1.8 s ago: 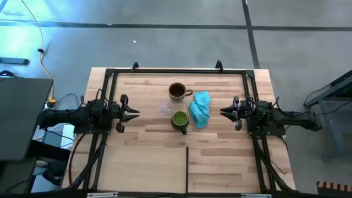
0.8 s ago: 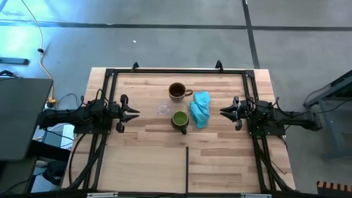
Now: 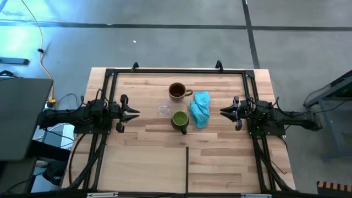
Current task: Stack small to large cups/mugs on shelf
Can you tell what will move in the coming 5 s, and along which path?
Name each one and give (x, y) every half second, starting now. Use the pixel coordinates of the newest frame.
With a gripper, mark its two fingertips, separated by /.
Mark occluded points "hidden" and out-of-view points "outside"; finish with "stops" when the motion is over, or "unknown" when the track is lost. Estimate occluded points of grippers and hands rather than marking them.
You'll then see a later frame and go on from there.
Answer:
robot's left gripper: (140, 113)/(139, 115) (140, 113)/(139, 115) (140, 113)/(139, 115) (140, 113)/(139, 115) (139, 108)/(139, 111) (139, 108)/(139, 110) (138, 105)/(138, 106) (139, 106)/(138, 107) (132, 107)/(130, 108) (141, 109)/(140, 111) (142, 105)/(142, 107)
robot's right gripper: (220, 113)/(220, 111) (220, 113)/(220, 111) (220, 113)/(220, 110) (220, 112)/(220, 110) (222, 105)/(221, 105) (222, 103)/(221, 103) (220, 107)/(220, 106) (221, 107)/(221, 106) (224, 103)/(223, 102) (227, 101)/(226, 99) (222, 103)/(221, 102)

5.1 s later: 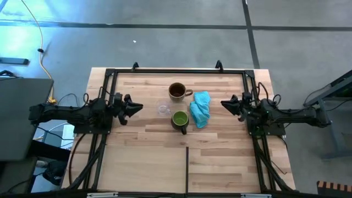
robot's left gripper: (143, 106)/(143, 108) (148, 103)/(149, 105) (154, 103)/(155, 104) (158, 97)/(159, 99) (155, 99)/(157, 100) (155, 101)/(157, 102) (157, 100)/(158, 102) (157, 102)/(159, 103) stops
robot's right gripper: (221, 104)/(221, 102) (218, 102)/(218, 101) (218, 102)/(217, 101) (217, 104)/(217, 103) (216, 106)/(216, 105) stops

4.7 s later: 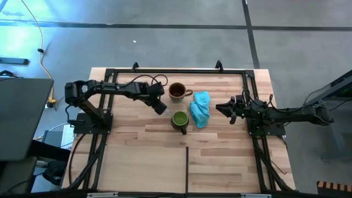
clear plastic cup: (164, 107) (163, 108) (159, 106) (153, 107) (143, 118) (134, 130) (128, 140) (124, 147) (119, 157) (114, 163) (114, 168)
robot's left gripper: (157, 103)/(159, 104) (158, 104)/(158, 104) (156, 101)/(156, 101) (152, 100)/(152, 100) (141, 108)/(141, 108) (131, 119)/(131, 119) (126, 129)/(126, 129) (121, 136)/(121, 136) (116, 145)/(116, 145) (113, 151)/(113, 151) (113, 156)/(113, 156)

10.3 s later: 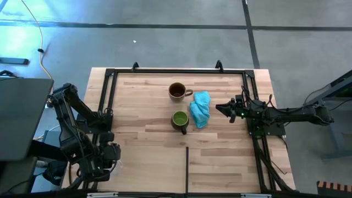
robot's left gripper: (117, 158)/(117, 163) (118, 158)/(117, 163) (118, 158)/(118, 163) (119, 158)/(119, 163) (119, 159)/(119, 164) (118, 158)/(118, 163) (119, 159)/(118, 164) (119, 160)/(118, 165) (117, 159)/(116, 164) (114, 159)/(113, 164) (112, 153)/(110, 158)

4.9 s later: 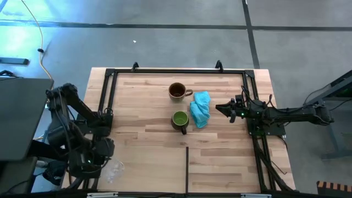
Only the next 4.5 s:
robot's left gripper: (112, 154)/(111, 159) (123, 138)/(122, 144) (133, 119)/(134, 124) (140, 103)/(142, 108) (159, 101)/(162, 105) (169, 107)/(172, 110) (174, 104)/(176, 107) (174, 107)/(176, 110) (173, 101)/(175, 104) (173, 104)/(175, 107)
robot's right gripper: (215, 107)/(215, 106) (215, 108)/(215, 107) (217, 108)/(216, 107) (219, 111)/(218, 110) (220, 116)/(219, 115) (220, 120)/(219, 119) (220, 119)/(218, 118) (217, 122)/(216, 121) (216, 121)/(215, 120) (216, 119)/(215, 118)

